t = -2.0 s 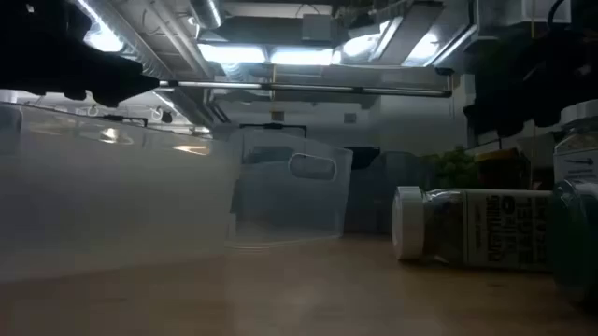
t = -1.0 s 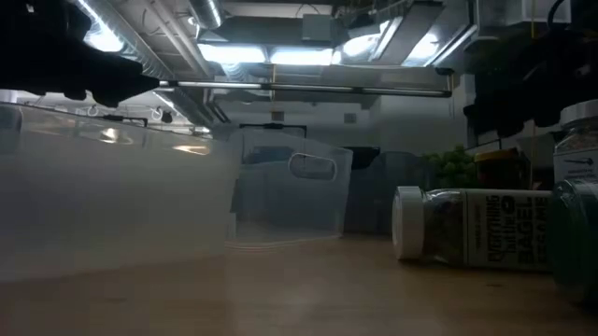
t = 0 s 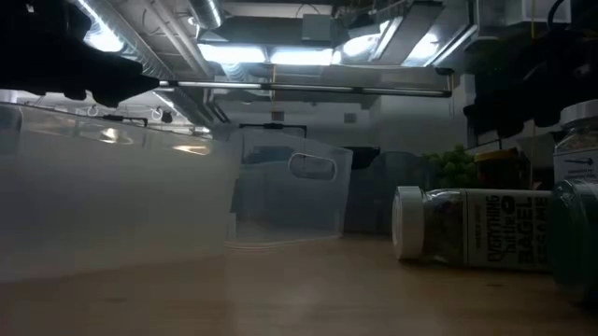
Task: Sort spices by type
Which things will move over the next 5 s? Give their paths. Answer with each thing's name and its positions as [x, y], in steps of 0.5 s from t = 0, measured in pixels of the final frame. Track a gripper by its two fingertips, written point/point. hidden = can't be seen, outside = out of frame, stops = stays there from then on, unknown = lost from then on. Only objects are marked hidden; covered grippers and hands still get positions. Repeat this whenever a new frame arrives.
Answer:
spice jar with yellow lid: [501, 192] [501, 192] [501, 192] [501, 192] [501, 192] [501, 192] [501, 192] [501, 192] [501, 192] [477, 178] [440, 113]
robot's right gripper: [474, 108]/[464, 116] [469, 107]/[461, 117] [468, 101]/[460, 114] [465, 100]/[457, 118] [474, 74]/[464, 93] [477, 102]/[471, 112] [477, 148]/[479, 146] [489, 170]/[492, 169] [491, 181]/[493, 180] [470, 159]/[470, 163] [435, 96]/[437, 108]

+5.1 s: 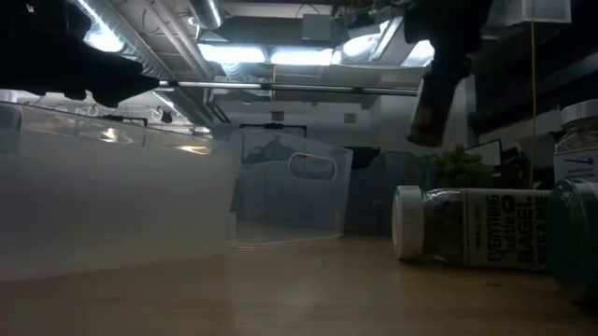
spice jar with yellow lid: [435, 105] [397, 75] [395, 107] [397, 144] [397, 172] [396, 182] stops
robot's right gripper: [431, 88]/[433, 101] [396, 55]/[395, 77] [392, 111]/[381, 119] [399, 141]/[384, 146] [396, 148]/[378, 152] [381, 122]/[365, 130] [387, 115]/[374, 113] [391, 139]/[373, 140] [396, 178]/[373, 178] [392, 184]/[369, 185] [397, 205]/[374, 204]

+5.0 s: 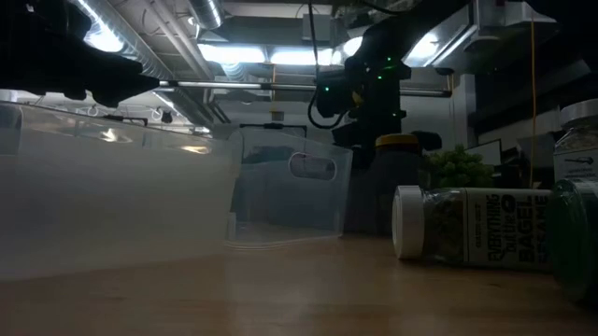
small clear spice jar: hidden hidden hidden [355, 147] [312, 153] [303, 173] hidden hidden hidden hidden hidden
robot's right gripper: [396, 205]/[374, 204] [394, 205]/[379, 204] [395, 179]/[380, 179] [361, 139]/[349, 137] [316, 148]/[306, 143] [307, 169]/[296, 164] [301, 183]/[289, 178] [302, 186]/[290, 180] [291, 182]/[280, 174] stops

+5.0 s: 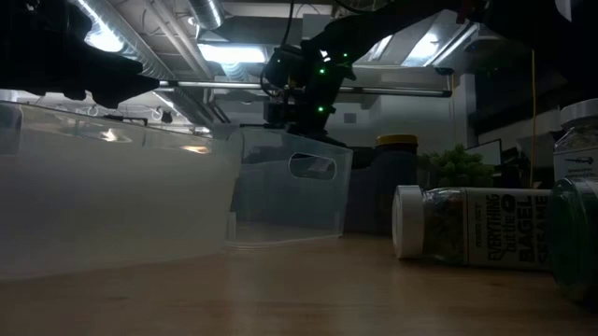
robot's right gripper: [291, 181]/[284, 174] [297, 184]/[291, 179] [297, 184]/[291, 179] [304, 186]/[298, 183] [306, 186]/[300, 184] [306, 186]/[299, 183] [303, 169]/[297, 167] [347, 160]/[343, 161] [354, 172]/[355, 176] [357, 194]/[356, 194] [354, 204]/[353, 203]

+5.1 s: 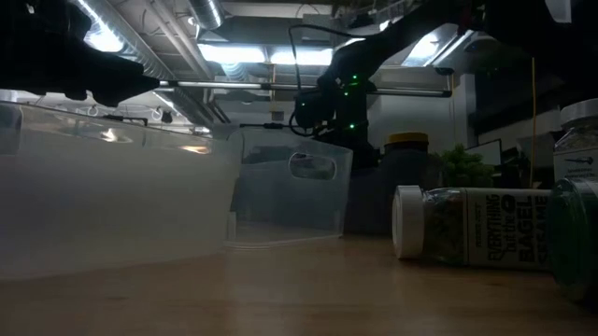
robot's left gripper: [158, 84]/[144, 73] [158, 84]/[144, 73] [158, 84]/[144, 73] [158, 84]/[144, 73] [158, 84]/[144, 73] [158, 84]/[144, 73] [158, 84]/[144, 73] [158, 84]/[144, 73] [158, 84]/[144, 73] [158, 70]/[145, 50] [153, 69]/[148, 44]
robot's right gripper: [354, 204]/[354, 202] [361, 199]/[360, 197] [347, 162]/[347, 161] [317, 152]/[318, 152] [306, 178]/[306, 177] [302, 190]/[302, 188] [303, 188]/[302, 185] [317, 146]/[316, 146] [349, 97]/[347, 105] [361, 41]/[358, 56] [393, 54]/[389, 69]

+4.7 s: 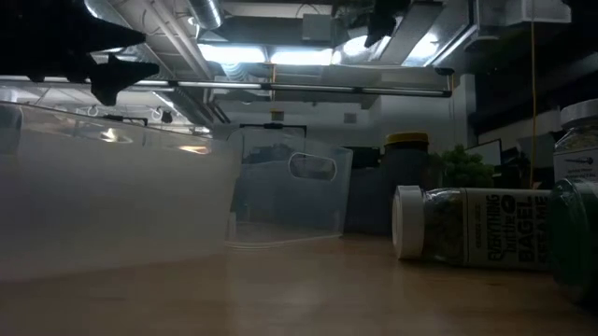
jar of yellow-brown spice: hidden hidden hidden hidden hidden hidden hidden [178, 97] [192, 123] hidden hidden
robot's left gripper: [158, 67]/[146, 42] [145, 79]/[145, 53] [67, 116]/[86, 102] [55, 154]/[78, 151] [50, 189]/[76, 189] [64, 191]/[80, 191] [113, 139]/[127, 130] [181, 93]/[192, 87] [191, 125]/[205, 124] [201, 153]/[216, 154] [196, 172]/[211, 175]
robot's right gripper: [370, 31]/[367, 47] [418, 73]/[414, 88] [451, 79]/[446, 95] [452, 95]/[447, 109] [453, 106]/[448, 119] [415, 96]/[412, 109] [365, 103]/[367, 114] [338, 86]/[341, 97] [329, 85]/[332, 96] stops

